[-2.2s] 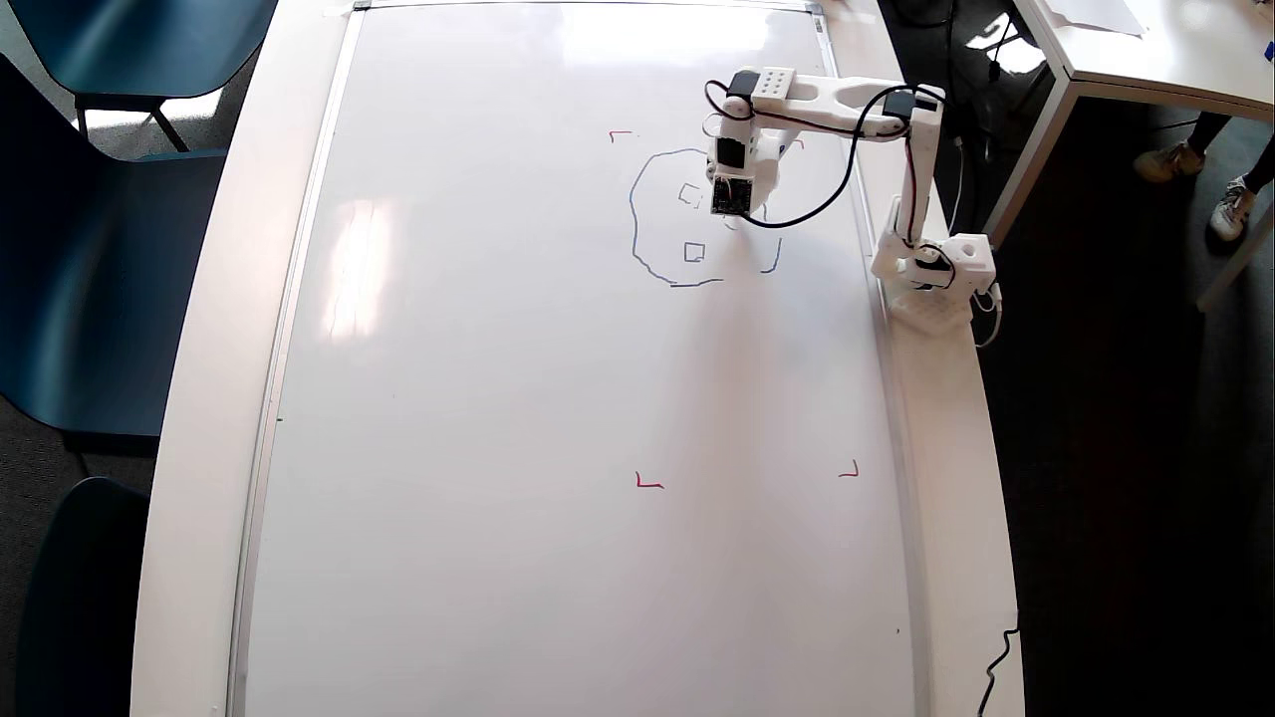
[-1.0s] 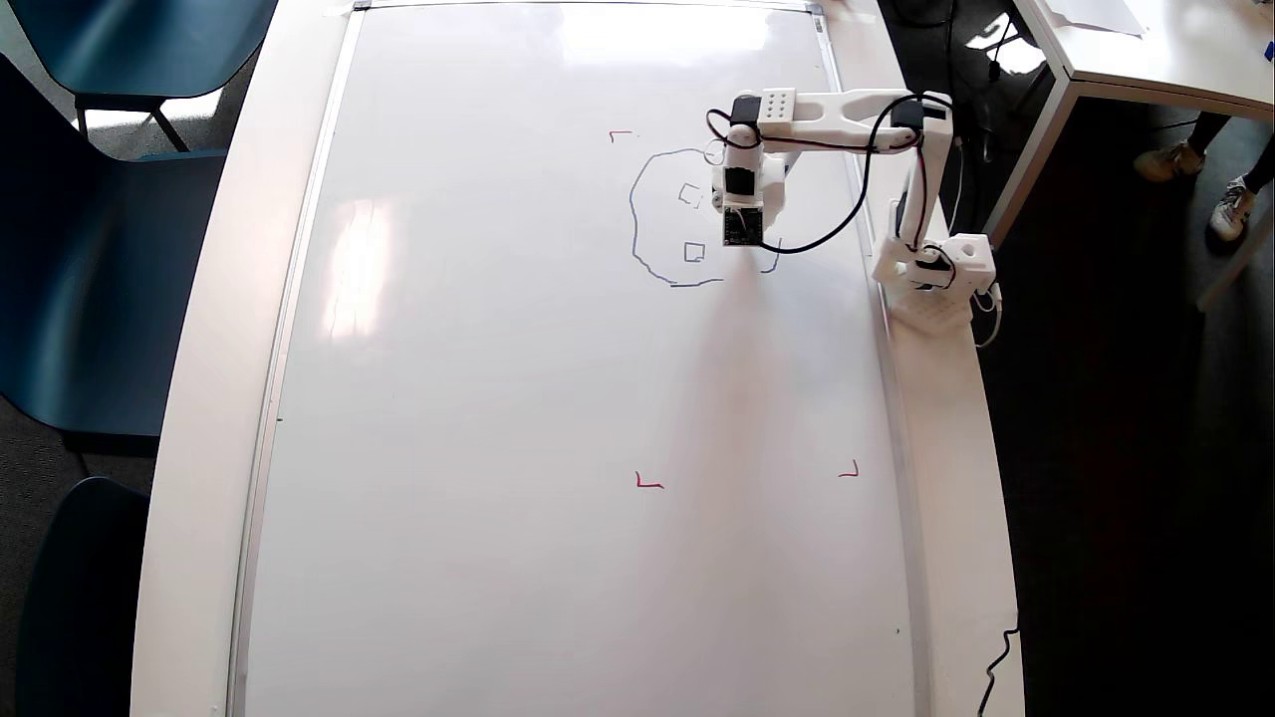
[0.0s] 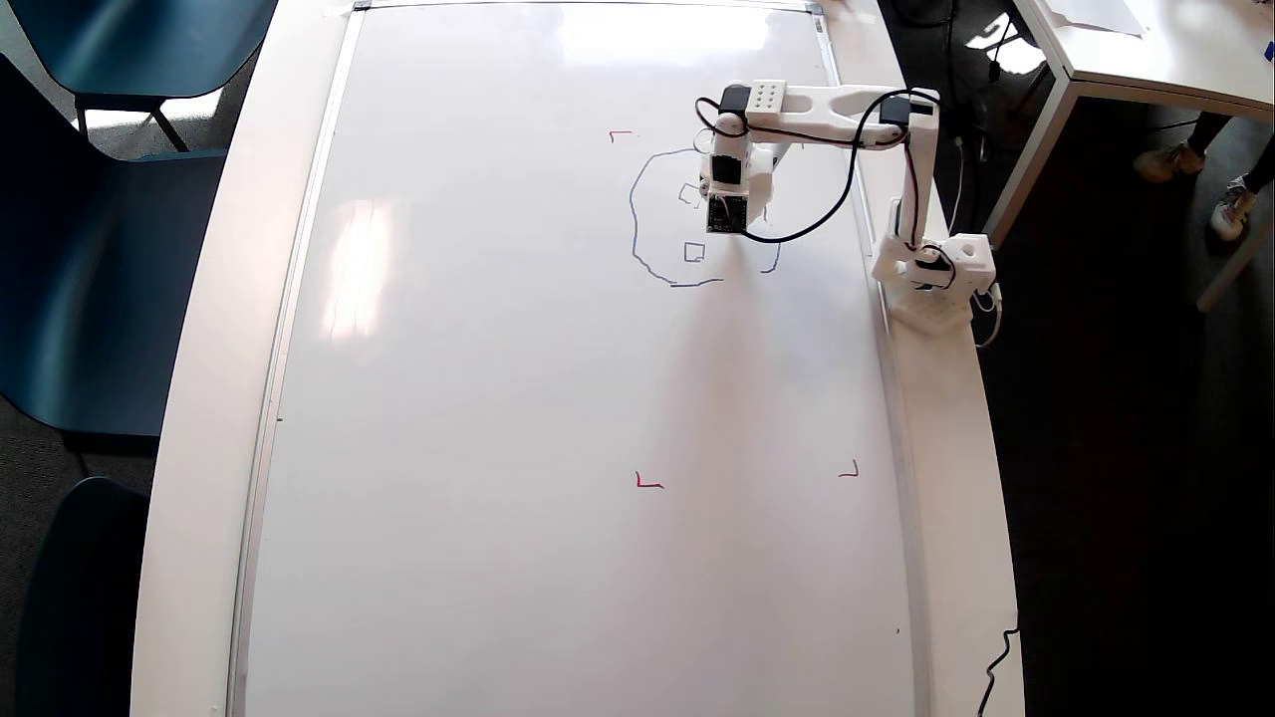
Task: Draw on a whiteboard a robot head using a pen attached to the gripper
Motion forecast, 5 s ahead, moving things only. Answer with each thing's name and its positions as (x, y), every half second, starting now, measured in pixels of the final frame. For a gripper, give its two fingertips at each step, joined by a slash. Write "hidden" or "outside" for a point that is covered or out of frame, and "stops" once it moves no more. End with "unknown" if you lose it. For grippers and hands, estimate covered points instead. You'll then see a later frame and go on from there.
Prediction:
gripper: (722, 231)/(722, 230) (714, 221)/(714, 220) (721, 219)/(721, 219) (716, 212)/(716, 212) (700, 208)/(700, 207) (649, 214)/(649, 213) (636, 230)/(636, 230) (638, 237)/(638, 236) (627, 239)/(627, 238) (616, 246)/(616, 246) (615, 260)/(615, 260)

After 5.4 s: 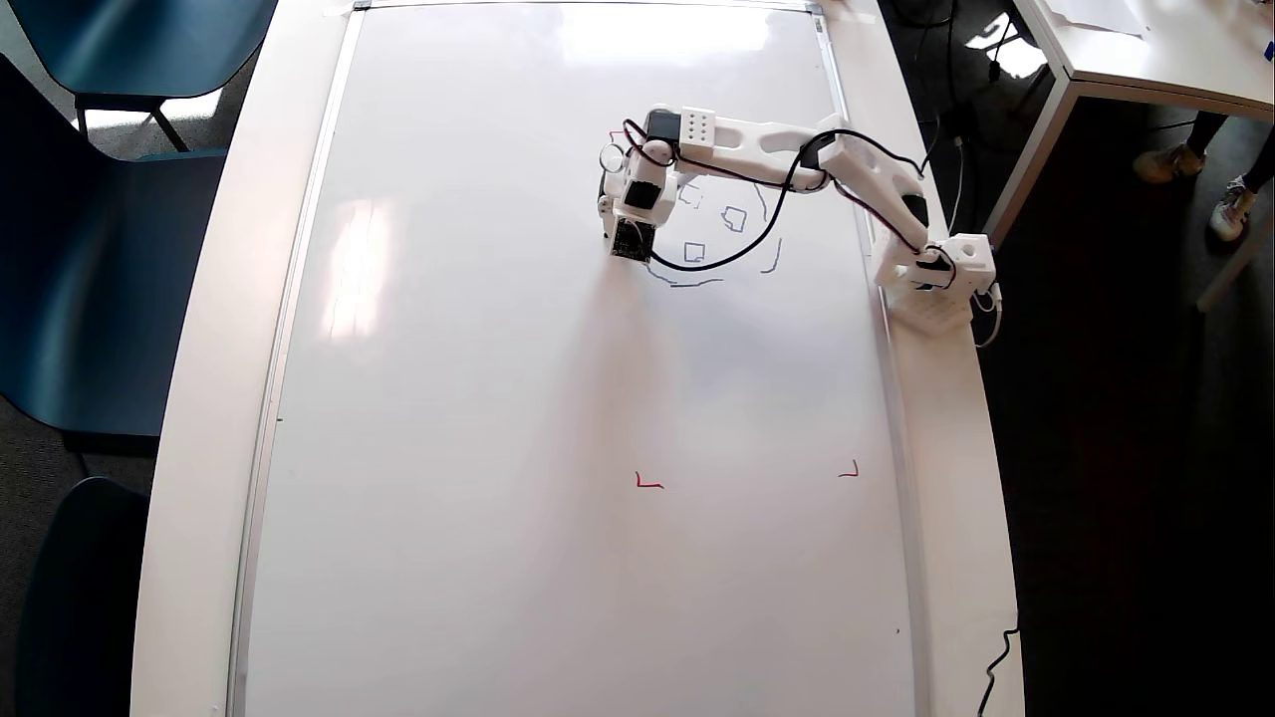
gripper: (615, 252)/(615, 251) (612, 227)/(612, 227) (628, 226)/(628, 226) (627, 238)/(627, 238) (624, 233)/(624, 232) (669, 216)/(669, 216) (731, 248)/(731, 248) (751, 274)/(750, 274) (742, 279)/(742, 279) (730, 287)/(730, 286) (722, 291)/(722, 290)

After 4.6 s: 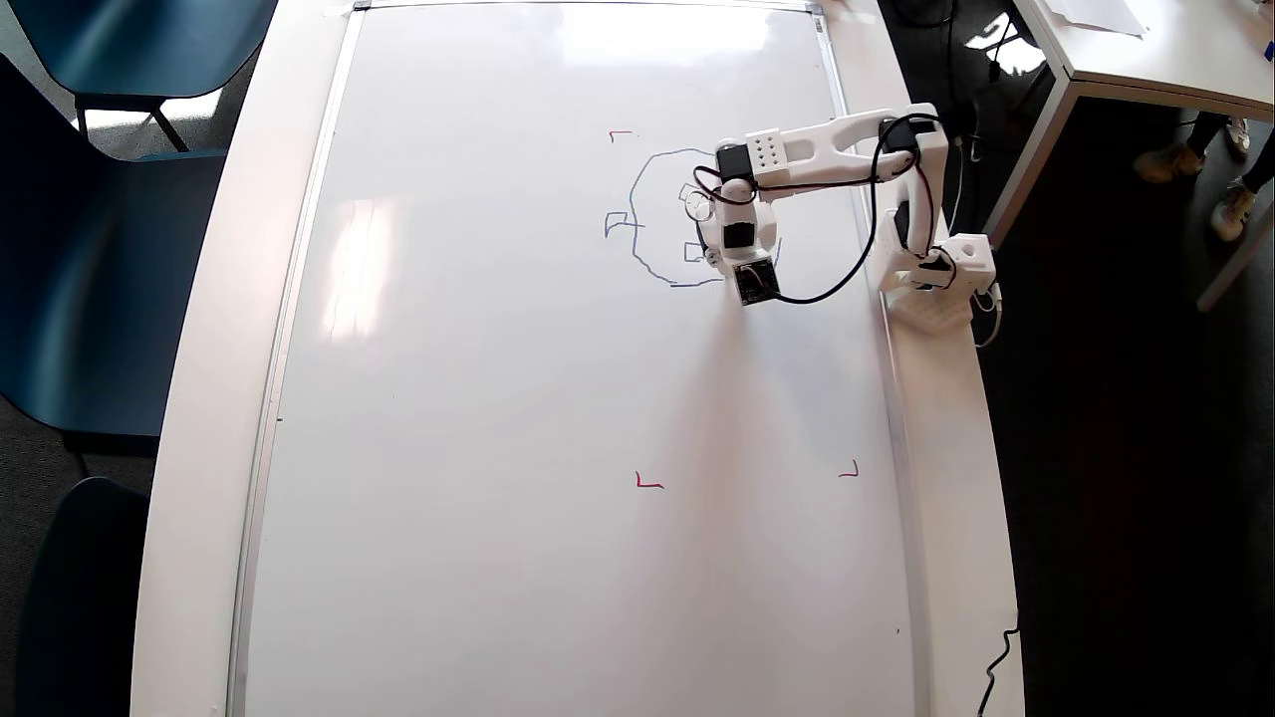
marker pen: hidden hidden hidden hidden hidden hidden (831, 177) (841, 175) (791, 175) (743, 159) (829, 72)
gripper: (730, 287)/(729, 287) (721, 291)/(721, 290) (731, 292)/(731, 291) (756, 290)/(756, 290) (753, 271)/(753, 271) (766, 210)/(766, 209) (819, 201)/(819, 201) (831, 194)/(831, 193) (785, 204)/(785, 203) (736, 174)/(736, 173) (826, 78)/(827, 77)

